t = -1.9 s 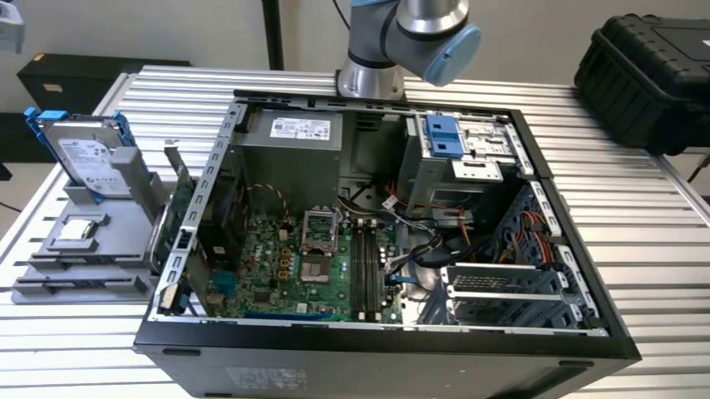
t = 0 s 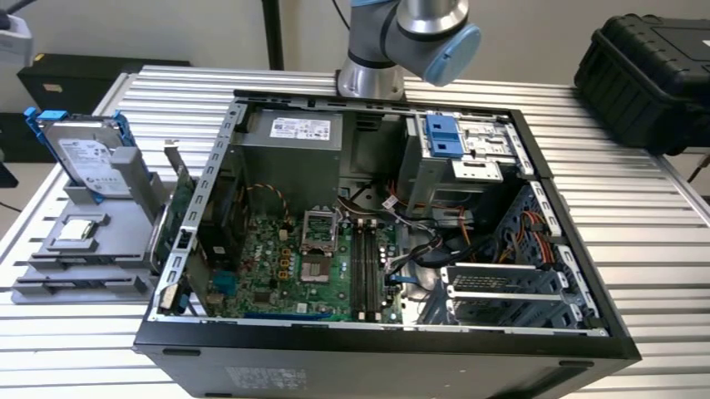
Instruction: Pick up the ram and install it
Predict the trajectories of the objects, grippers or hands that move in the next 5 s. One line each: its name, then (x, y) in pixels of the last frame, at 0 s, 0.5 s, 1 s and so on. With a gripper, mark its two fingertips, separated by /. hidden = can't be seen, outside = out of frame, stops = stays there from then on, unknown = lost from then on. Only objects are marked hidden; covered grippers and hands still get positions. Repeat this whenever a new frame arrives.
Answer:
gripper: (4, 162)/outside (5, 164)/outside (7, 166)/outside (8, 167)/outside (9, 169)/outside (10, 170)/outside (11, 171)/outside stops

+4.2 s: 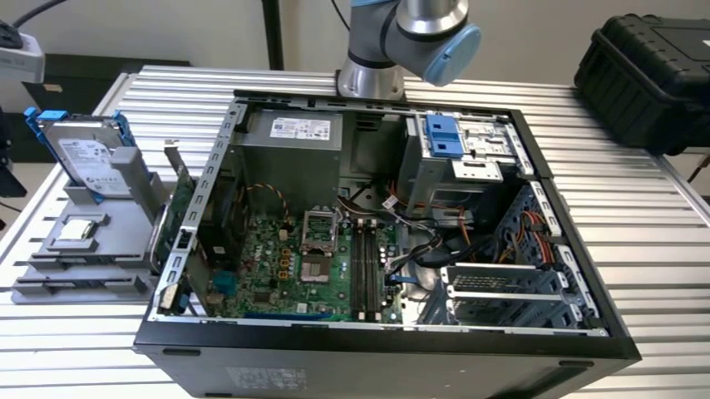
gripper: (12, 172)/outside (13, 173)/outside (14, 175)/outside (16, 176)/outside (17, 178)/outside (18, 179)/outside (19, 181)/outside (20, 182)/outside stops

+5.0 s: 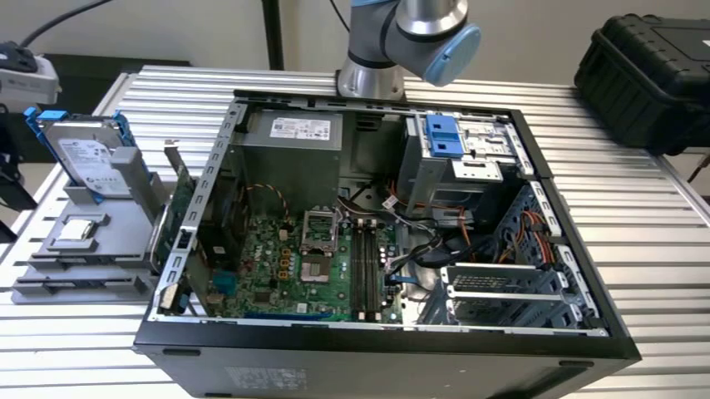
gripper: (23, 186)/outside (24, 187)/outside (24, 187)/outside (25, 188)/outside (26, 190)/outside (27, 191)/outside (29, 194)/outside (29, 194)/outside (30, 195)/outside (33, 200)/outside (37, 205)/outside

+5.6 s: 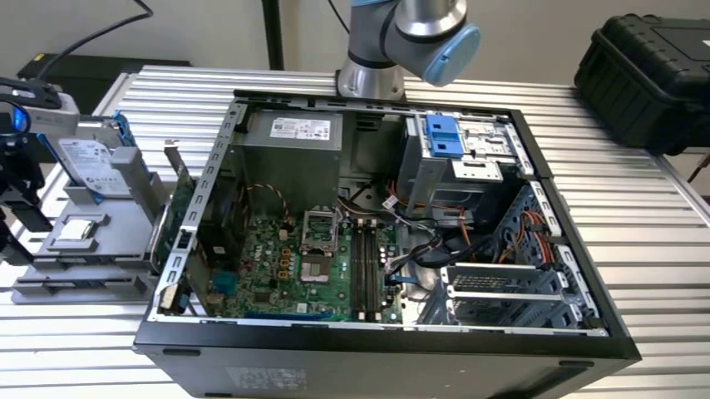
gripper: (40, 211)/outside (30, 253)/(30, 253) (32, 255)/(32, 255) (34, 257)/(34, 257) (34, 257)/(34, 257) (35, 258)/(35, 258) (37, 259)/(37, 259) (37, 259)/(37, 259) (39, 261)/(39, 261) (42, 253)/(33, 267) (51, 224)/(12, 290)

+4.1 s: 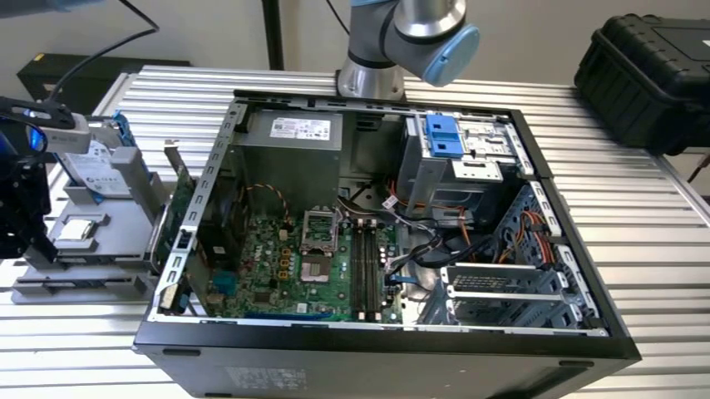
gripper: (39, 261)/(39, 261) (50, 224)/(12, 289) (50, 224)/(12, 290) (50, 224)/(12, 290) (52, 226)/(14, 291) (56, 226)/(21, 290) (60, 225)/(27, 290) (64, 229)/(33, 294) (65, 233)/(34, 297) (65, 235)/(36, 299) (66, 238)/(41, 301)

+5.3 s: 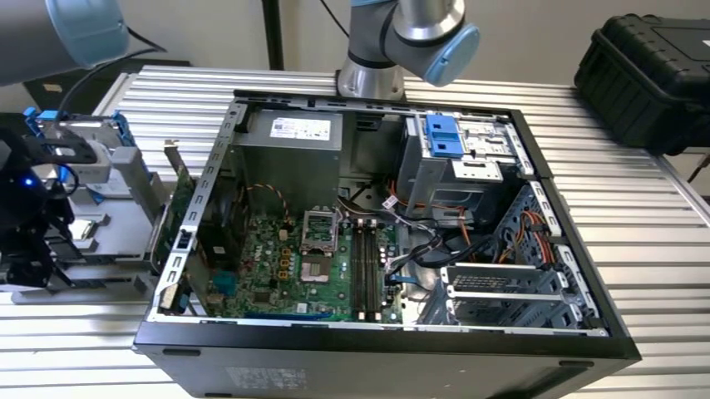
gripper: (68, 239)/(43, 303) (70, 242)/(46, 305) (71, 243)/(47, 306) (73, 245)/(49, 308) (75, 247)/(52, 310) (77, 249)/(55, 311) (80, 250)/(58, 311) stops

